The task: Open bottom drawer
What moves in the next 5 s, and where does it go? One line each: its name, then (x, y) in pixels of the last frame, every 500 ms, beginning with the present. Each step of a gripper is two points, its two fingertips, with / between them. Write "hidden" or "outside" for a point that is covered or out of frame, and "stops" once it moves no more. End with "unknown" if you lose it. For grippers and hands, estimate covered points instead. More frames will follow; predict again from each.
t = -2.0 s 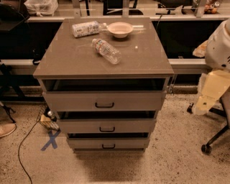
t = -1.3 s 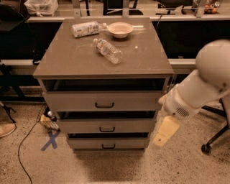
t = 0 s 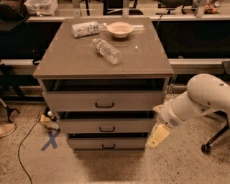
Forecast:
robot gripper: (153, 109)/(148, 148) (149, 117)/(146, 151) (145, 124)/(143, 155) (145, 126)/(144, 157) (145, 132)/(145, 161) (142, 138)/(146, 169) (140, 141)/(144, 172) (136, 144)/(141, 176) (132, 145)/(137, 178) (130, 145)/(135, 178) (128, 146)/(133, 179)

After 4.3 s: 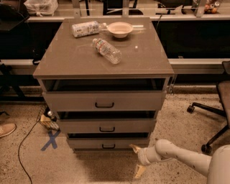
grey drawer with black handle: (108, 141) (108, 141) (108, 141) (108, 141) (108, 141) (108, 141) (108, 141) (108, 144) (108, 145) stops
robot gripper: (130, 145)/(135, 178) (129, 145)/(134, 178) (126, 144)/(131, 176) (125, 141)/(128, 171) (125, 137)/(127, 166) (125, 134)/(126, 162) (123, 136)/(124, 160) (124, 141)/(124, 156) (124, 144)/(124, 154) stops

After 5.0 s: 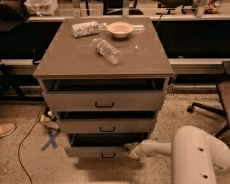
grey drawer with black handle: (108, 146) (108, 146) (108, 146) (108, 146) (108, 146) (108, 146) (108, 147) (108, 149) (107, 149) stops
robot gripper: (124, 145)/(125, 153) (125, 145)/(126, 159) (126, 139)/(128, 167) (126, 138)/(127, 168) (126, 140)/(126, 165) (126, 143)/(126, 161) (128, 146)/(127, 156) (128, 148)/(127, 159) (128, 149)/(127, 160) (129, 151)/(128, 162) (129, 152)/(128, 163)

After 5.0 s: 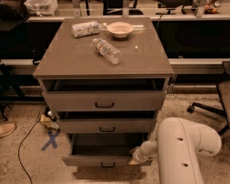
robot gripper: (129, 152)/(128, 163) (130, 149)/(129, 165) (133, 143)/(130, 173) (131, 144)/(130, 164) (130, 146)/(129, 156) (129, 145)/(129, 148) (130, 139)/(129, 142) (132, 142)/(131, 145) (134, 146)/(133, 149) (135, 151)/(135, 154) (136, 157)/(136, 160)

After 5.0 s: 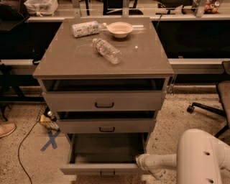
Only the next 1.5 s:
grey drawer with black handle: (107, 155) (107, 157) (107, 159) (107, 161)
robot gripper: (136, 157)/(136, 160) (136, 161)/(136, 164) (136, 165)/(136, 168) (137, 168)/(137, 171)

